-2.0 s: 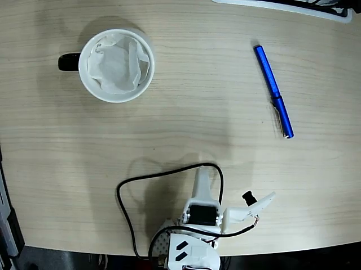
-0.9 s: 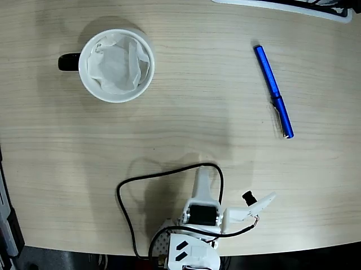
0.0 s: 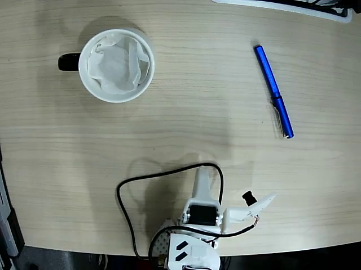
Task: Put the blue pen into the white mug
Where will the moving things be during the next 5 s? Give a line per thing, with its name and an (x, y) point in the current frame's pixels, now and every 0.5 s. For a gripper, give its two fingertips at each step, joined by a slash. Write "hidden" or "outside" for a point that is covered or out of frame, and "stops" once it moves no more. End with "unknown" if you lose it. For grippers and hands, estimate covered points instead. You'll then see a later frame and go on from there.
blue pen: (274, 92) (274, 92) (274, 92) (274, 92) (274, 92) (274, 92) (274, 92) (274, 92) (274, 92) (272, 93) (283, 89)
white robot gripper: (202, 168)/(205, 169) (203, 167)/(206, 168) (203, 166)/(206, 167) (212, 165)/(215, 166) (236, 154)/(246, 152) (260, 137)/(282, 128) (271, 128)/(296, 121) (275, 122)/(299, 117) (274, 121)/(296, 116) (278, 124)/(292, 120) (303, 120)/(318, 114)

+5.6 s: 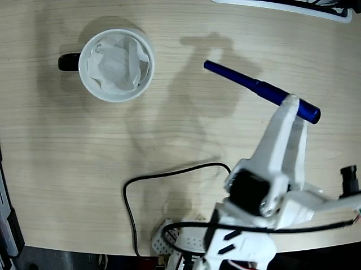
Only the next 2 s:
blue pen: (264, 91) (160, 88) (101, 79) (109, 60) (116, 41)
white robot gripper: (293, 97)/(301, 113) (161, 96)/(179, 98) (80, 99)/(110, 88) (75, 107)/(121, 87) (71, 114)/(132, 86)

